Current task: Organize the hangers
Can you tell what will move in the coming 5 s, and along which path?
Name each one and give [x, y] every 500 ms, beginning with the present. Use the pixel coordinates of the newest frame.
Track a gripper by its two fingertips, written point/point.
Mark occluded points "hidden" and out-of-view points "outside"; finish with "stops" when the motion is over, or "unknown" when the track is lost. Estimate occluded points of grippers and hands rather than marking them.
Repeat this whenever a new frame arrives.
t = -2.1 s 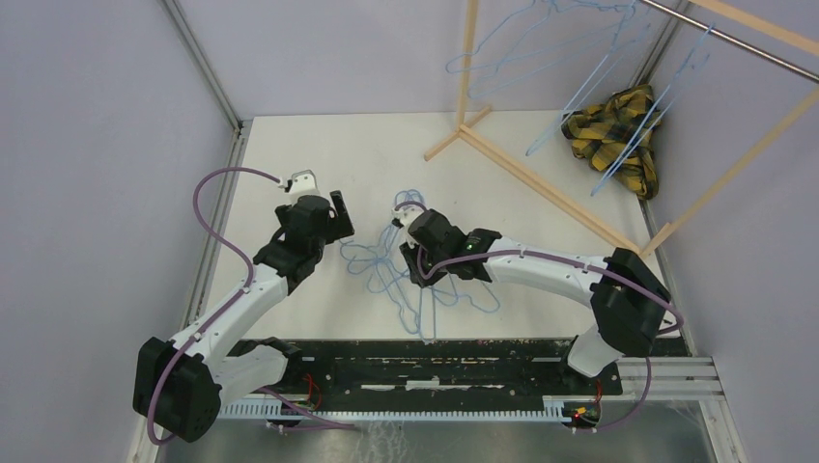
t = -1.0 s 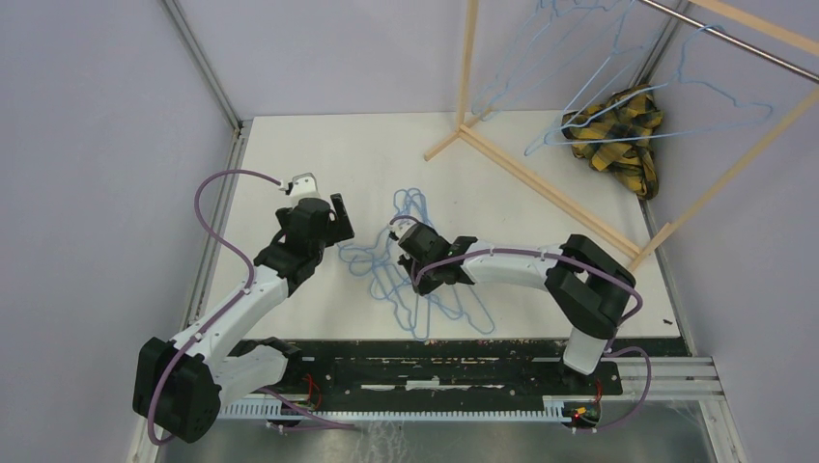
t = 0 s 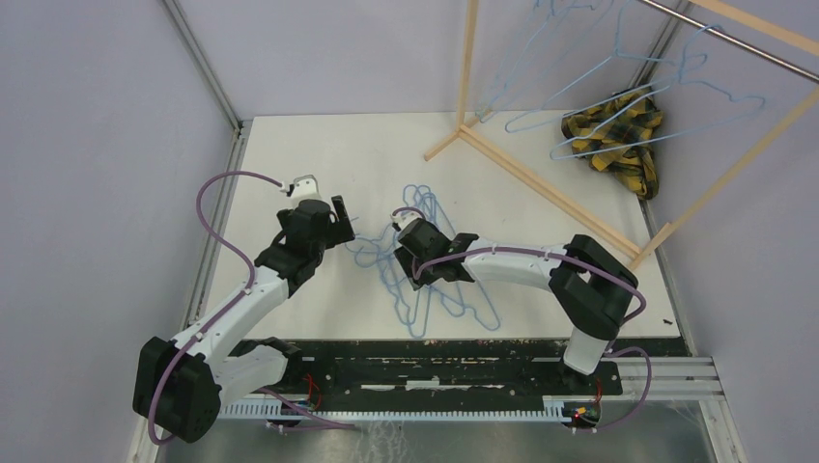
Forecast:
blue wire hanger: [439, 262] [439, 261] [439, 257] [433, 227] [419, 221] [417, 221] [417, 221] [419, 226] [425, 235] [437, 204] [492, 149]
blue wire hanger: [520, 56] [523, 52] [530, 46] [531, 44] [532, 42] stops
robot's right gripper: [413, 279]/[430, 269] [420, 258]/[426, 257] [417, 256]/[417, 256] [408, 217]/[408, 217] [389, 209]/[403, 209] [403, 238]/[416, 234] [395, 242]/[407, 237] [398, 243]/[398, 243] [412, 232]/[412, 232] [417, 221]/[417, 221] [459, 164]/[459, 164]

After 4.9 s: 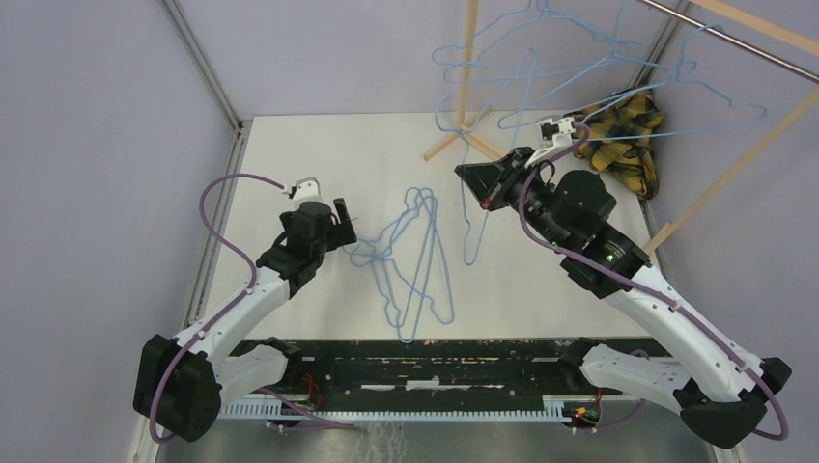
blue wire hanger: [491, 153] [495, 120] [481, 85] [489, 64] [513, 54] [533, 62] [572, 85] [609, 116] [585, 115] [568, 96] [570, 90]
blue wire hanger: [664, 98] [666, 97] [669, 100] [670, 99] [671, 102] [672, 101] [672, 105] [668, 112] [696, 127] [670, 118] [664, 117]
blue wire hanger: [601, 70] [606, 70] [603, 70] [608, 70] [603, 71] [608, 75] [611, 84] [647, 98] [630, 94] [619, 90] [619, 91]
blue wire hanger: [549, 47] [550, 48] [550, 48] [558, 49] [570, 50] [580, 62] [601, 79] [637, 90] [601, 80] [593, 76] [586, 75]
blue wire hanger: [536, 38] [536, 40] [533, 40] [538, 38] [536, 30] [528, 45] [533, 58] [532, 60] [517, 49] stops
robot's right gripper: [458, 167]/[458, 167] [456, 125]/[456, 125] [449, 76]/[449, 76] [467, 47]/[467, 47] [507, 28]/[507, 28] [510, 42]/[510, 42] [571, 71]/[571, 71] [628, 115]/[628, 115] [590, 105]/[590, 105] [562, 84]/[562, 84] [561, 67]/[561, 67]

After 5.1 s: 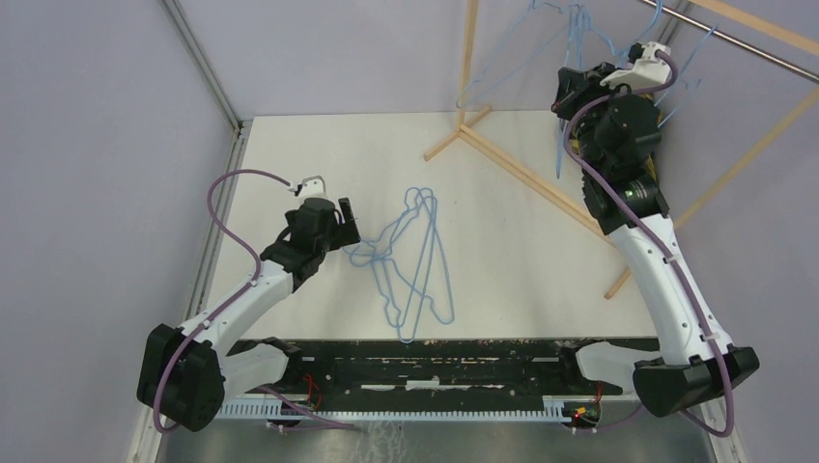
blue wire hanger: [571, 90] [577, 111] [570, 109] [578, 92] [579, 77] [614, 88] [674, 102] [713, 126] [702, 126] [671, 118] [674, 132]
blue wire hanger: [663, 116] [670, 118] [672, 119] [677, 122] [670, 118] [679, 121] [714, 125] [735, 136] [739, 146] [734, 157] [715, 146]
blue wire hanger: [619, 91] [631, 92] [623, 91] [622, 91] [622, 90] [636, 96] [695, 113] [727, 131] [728, 141] [717, 150] [701, 141]
blue wire hanger: [585, 75] [623, 88] [612, 86] [614, 88] [614, 87] [626, 92] [684, 108] [721, 128] [722, 138] [709, 147] [695, 138]
blue wire hanger: [514, 51] [520, 54] [520, 54] [521, 56] [520, 57] [529, 59] [530, 61] stops
robot's right gripper: [565, 69]/[565, 69] [576, 104]/[576, 104] [566, 94]/[566, 94] [582, 69]/[582, 69] [575, 54]/[575, 54] [609, 72]/[609, 72] [663, 102]/[663, 102] [698, 131]/[698, 131] [705, 165]/[705, 165] [677, 147]/[696, 171] [629, 110]/[660, 132]

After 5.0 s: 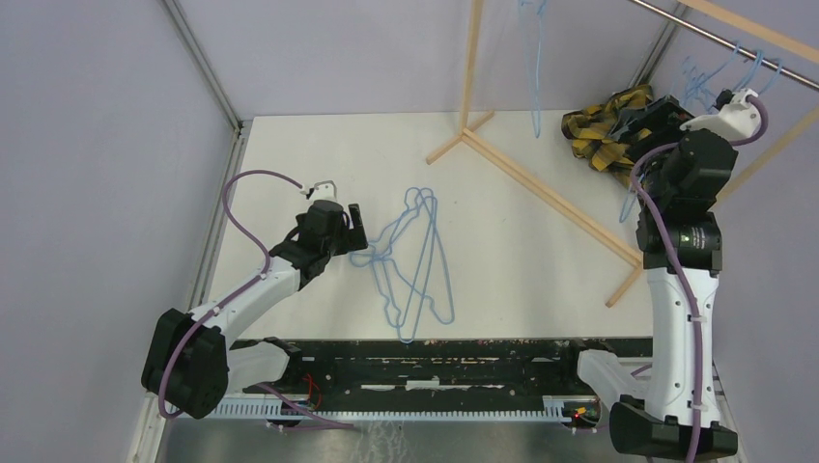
blue wire hanger: [674, 132] [674, 127] [666, 120] [660, 118] [674, 123] [669, 129] [666, 131] [657, 130] [657, 127] [654, 124] [646, 122]
blue wire hanger: [399, 263] [399, 263] [399, 263] [399, 263] [399, 263] [399, 263] [399, 263] [399, 263] [399, 263] [409, 260] [433, 234]
blue wire hanger: [397, 260] [397, 260] [397, 260] [397, 260] [397, 260] [397, 260] [397, 260] [397, 260] [397, 260] [383, 249] [407, 242]
blue wire hanger: [715, 146] [708, 142] [708, 142] [718, 147] [731, 155] [738, 158] [736, 159] [726, 156] [715, 153] [702, 149] [700, 147]
blue wire hanger: [701, 141] [694, 134] [693, 135] [700, 140] [711, 146] [718, 150] [716, 152] [708, 150] [703, 148] [693, 144] [683, 136]
robot's left gripper: [328, 239]/[362, 233] [328, 239]/[362, 233] [329, 241]/[363, 236] [334, 242]/[367, 237] [334, 242]/[367, 237] [332, 242]/[365, 237] [307, 237]/[339, 224] [305, 236]/[336, 222] stops
robot's right gripper: [627, 110]/[658, 131] [538, 110]/[567, 115] [549, 137]/[581, 145] [581, 153]/[614, 165] [619, 136]/[656, 146] [485, 166]/[505, 160] [413, 236]/[429, 226] [387, 279]/[399, 270] [384, 282]/[395, 274] [394, 273]/[394, 273] [425, 243]/[425, 243]

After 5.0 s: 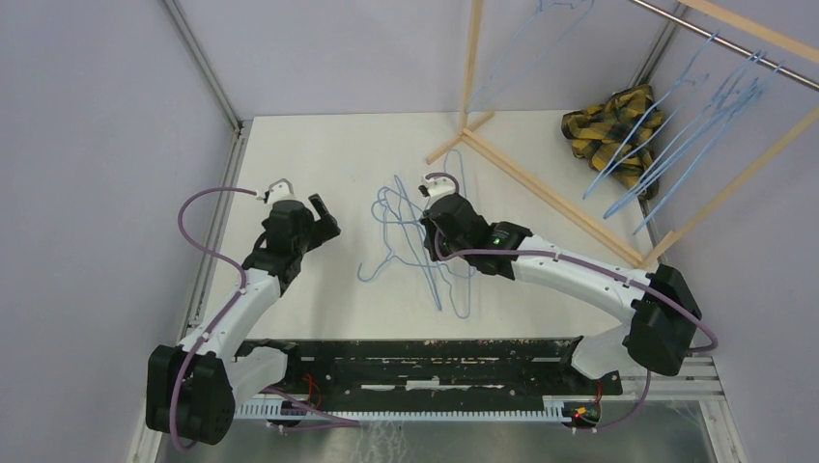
blue wire hanger: [645, 121] [640, 116] [637, 115] [642, 116] [650, 118] [657, 121] [662, 123] [663, 124] [657, 122] [644, 118] [644, 120]
blue wire hanger: [435, 231] [433, 211] [470, 198] [523, 149] [535, 86] [552, 66] [563, 58] [557, 51] [518, 48] [497, 47] [502, 53]
blue wire hanger: [532, 54] [532, 54] [532, 51] [534, 52] [534, 51] [534, 49] [537, 48] [532, 47] [513, 50] [495, 49] [498, 50]
robot's right gripper: [426, 243]/[426, 243] [422, 228]/[422, 228] [460, 206]/[460, 206] [487, 161]/[487, 161] [507, 83]/[507, 83] [545, 59]/[545, 59] [561, 52]/[561, 52] [552, 46]/[552, 46] [507, 42]/[507, 42] [494, 34]/[494, 34] [493, 62]/[512, 72]

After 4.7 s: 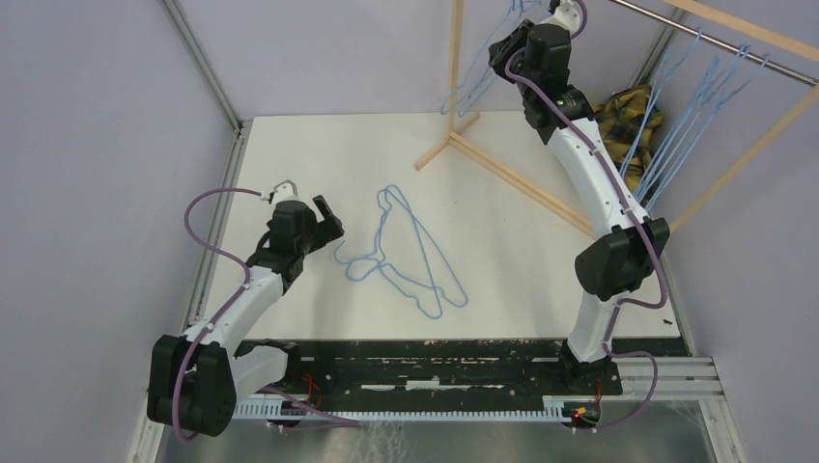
blue wire hanger: [499, 50] [505, 55] [510, 52] [515, 49] stops
blue wire hanger: [398, 253] [398, 253] [398, 253] [398, 252] [399, 250] [404, 244] [411, 247] [411, 250] [404, 246] [408, 238] [421, 233]
blue wire hanger: [493, 51] [503, 49] [509, 49] [515, 48] stops
robot's right gripper: [492, 47]/[498, 50] [515, 57]/[542, 70] [444, 156]/[473, 151] [405, 277]/[421, 263] [400, 284]/[412, 272] [400, 272]/[400, 272] [406, 275]/[406, 275] [391, 271]/[403, 263] [382, 258]/[390, 254] [395, 254]/[395, 254] [414, 231]/[414, 231]

